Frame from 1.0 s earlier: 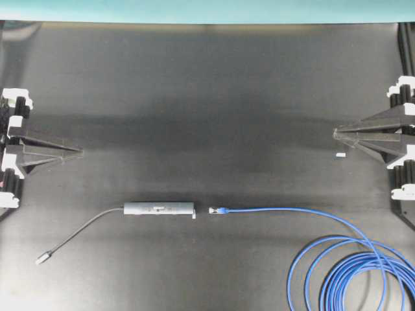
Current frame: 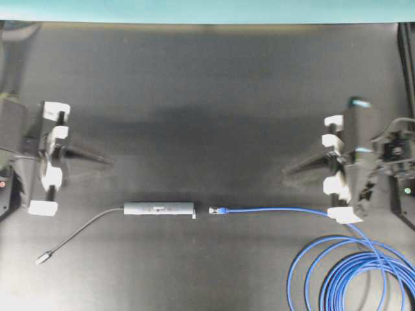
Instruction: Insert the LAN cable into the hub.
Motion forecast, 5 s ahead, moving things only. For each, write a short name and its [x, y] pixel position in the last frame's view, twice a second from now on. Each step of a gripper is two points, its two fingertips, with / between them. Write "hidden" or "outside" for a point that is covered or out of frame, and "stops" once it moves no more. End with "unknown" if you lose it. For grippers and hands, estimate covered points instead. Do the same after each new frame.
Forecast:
silver USB hub: [159, 208] [159, 208] [159, 208] [159, 208] [159, 207] [155, 200] [153, 199] [152, 199] [152, 199] [153, 199] [158, 200]
robot's left gripper: [122, 157]/[121, 166] [143, 158]/[139, 195] [158, 172]/[154, 206] [172, 192]/[167, 225] [173, 199]/[171, 218] [174, 192]/[173, 206] [174, 185]/[173, 200] [171, 189]/[170, 204] [171, 189]/[170, 204] [172, 190]/[170, 206] [179, 191]/[177, 208]
robot's right gripper: [284, 179]/[284, 167] [269, 197]/[269, 153] [265, 197]/[267, 154] [264, 198]/[267, 155] [264, 199]/[266, 156] [260, 204]/[262, 162] [230, 223]/[231, 184] [224, 226]/[225, 188] [228, 216]/[227, 208] [227, 214]/[227, 205] [216, 206]/[216, 199]

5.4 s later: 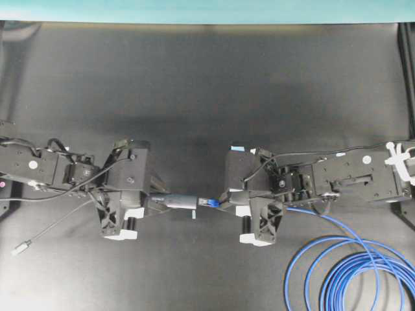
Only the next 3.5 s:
robot's left gripper: [180, 191]/[178, 207] [182, 191]/[180, 207] [183, 190]/[182, 206] [188, 192]/[186, 208] [192, 193]/[190, 209] [196, 193]/[194, 209] [193, 193]/[191, 209] [188, 191]/[186, 207]
robot's right gripper: [214, 206]/[215, 199] [211, 206]/[212, 200] [211, 207]/[211, 200] [214, 208]/[214, 201] [212, 208]/[212, 201] [205, 208]/[205, 201] [211, 208]/[211, 201] [222, 230]/[223, 188]

